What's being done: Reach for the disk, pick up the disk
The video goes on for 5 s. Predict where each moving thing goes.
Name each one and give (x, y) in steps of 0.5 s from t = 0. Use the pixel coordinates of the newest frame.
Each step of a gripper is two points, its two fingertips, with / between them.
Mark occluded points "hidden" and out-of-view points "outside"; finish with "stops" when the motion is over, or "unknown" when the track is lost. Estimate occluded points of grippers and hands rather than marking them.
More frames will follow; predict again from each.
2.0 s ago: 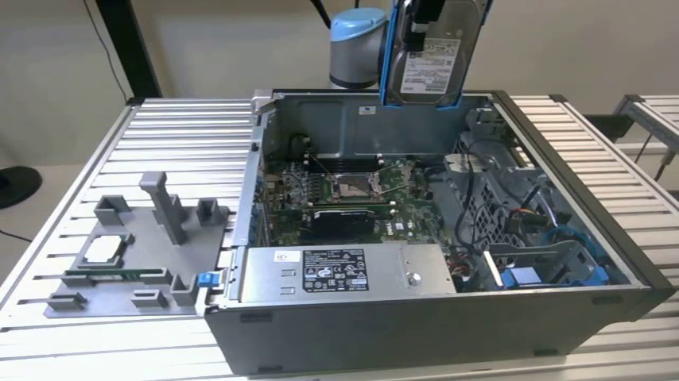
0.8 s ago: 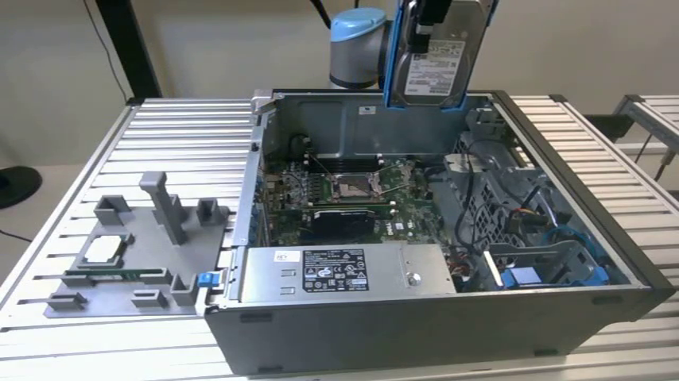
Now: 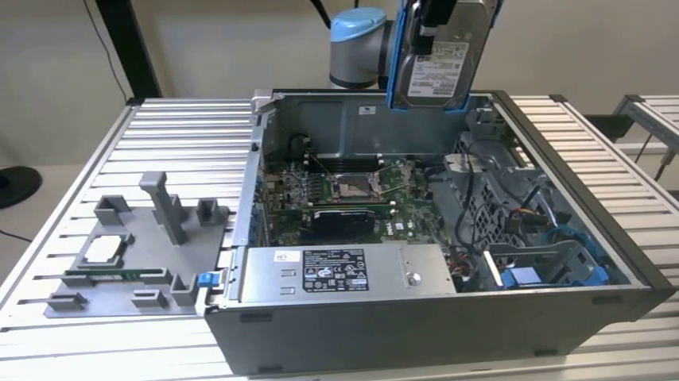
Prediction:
hard disk in blue caddy: (442, 49) (445, 50) (448, 51) (451, 53) (454, 56) (459, 59) (464, 62) (470, 66) (476, 70) (483, 74) (491, 78)
gripper: (427, 49)/(427, 49) (429, 50)/(429, 50) (432, 51)/(432, 51) (434, 53)/(434, 53) (438, 56)/(438, 56) (442, 60)/(442, 60) (447, 64)/(447, 64) (451, 70)/(451, 70) (458, 73)/(458, 73) (465, 77)/(465, 77) (474, 80)/(474, 80)

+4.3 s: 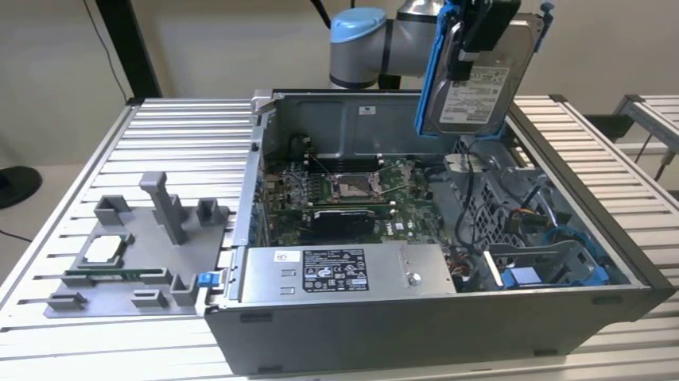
hard disk in blue caddy: (480, 72) (488, 76) (496, 80) (504, 84) (512, 88) (518, 92) (523, 96) (528, 100) (533, 104) (539, 110) (545, 116)
gripper: (462, 75)/(462, 75) (470, 79)/(470, 79) (479, 83)/(479, 83) (488, 87)/(488, 87) (495, 93)/(495, 93) (499, 98)/(499, 98) (503, 103)/(503, 103) (507, 108)/(507, 108) (512, 114)/(512, 114) (516, 120)/(516, 120) (520, 126)/(520, 126)

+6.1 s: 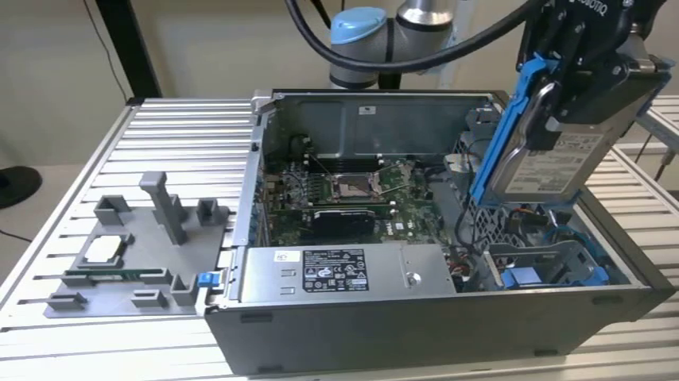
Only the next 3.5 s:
hard disk in blue caddy: (562, 130) (580, 140) (596, 152) (610, 164) (613, 169) stops
gripper: (538, 142)/(538, 142) (554, 151)/(554, 151) (568, 163)/(568, 163) (581, 176)/(581, 176) (585, 181)/(585, 181) stops

